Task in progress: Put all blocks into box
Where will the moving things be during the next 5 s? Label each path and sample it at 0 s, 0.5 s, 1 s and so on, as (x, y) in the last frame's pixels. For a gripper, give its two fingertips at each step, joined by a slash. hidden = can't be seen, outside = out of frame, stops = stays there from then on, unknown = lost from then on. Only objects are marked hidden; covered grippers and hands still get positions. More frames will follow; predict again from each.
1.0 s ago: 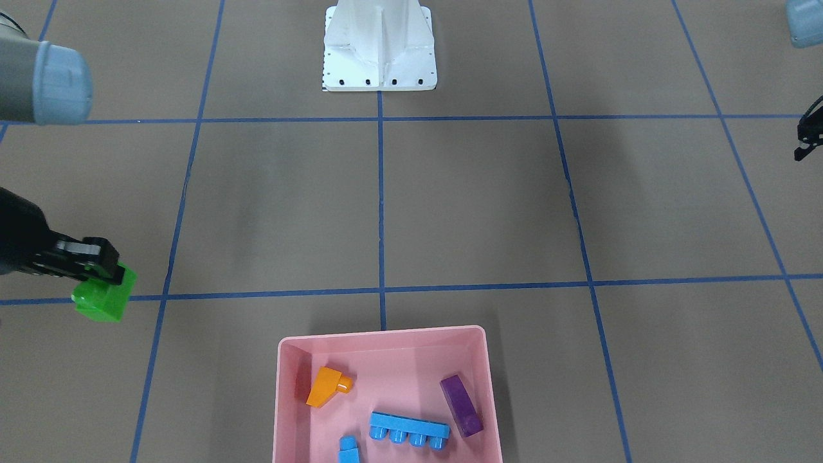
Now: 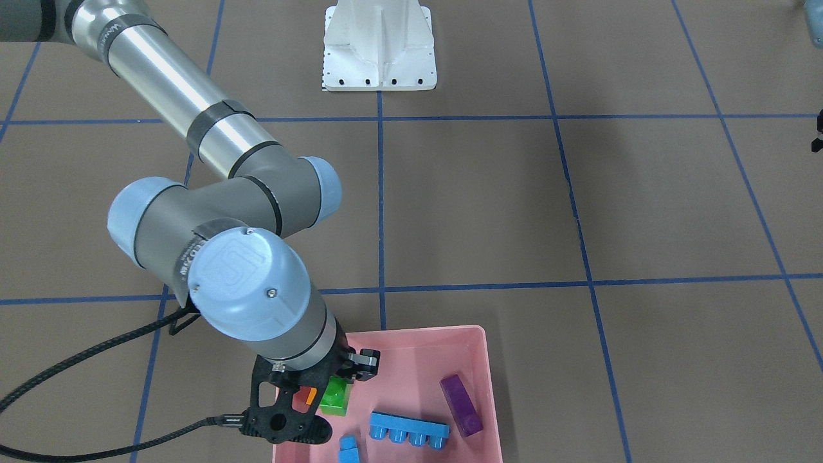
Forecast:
green block: (334, 395) (384, 376) (395, 371) (401, 368) (407, 364) stops
robot's left gripper: outside/(814, 150) outside/(814, 151) outside/(811, 152) outside/(808, 150) outside outside outside outside outside outside outside
robot's right gripper: (337, 372)/(314, 369) (388, 365)/(367, 362) (414, 349)/(376, 342) (407, 337)/(350, 325) (325, 323)/(261, 314) (145, 295)/(76, 295) outside outside outside outside outside

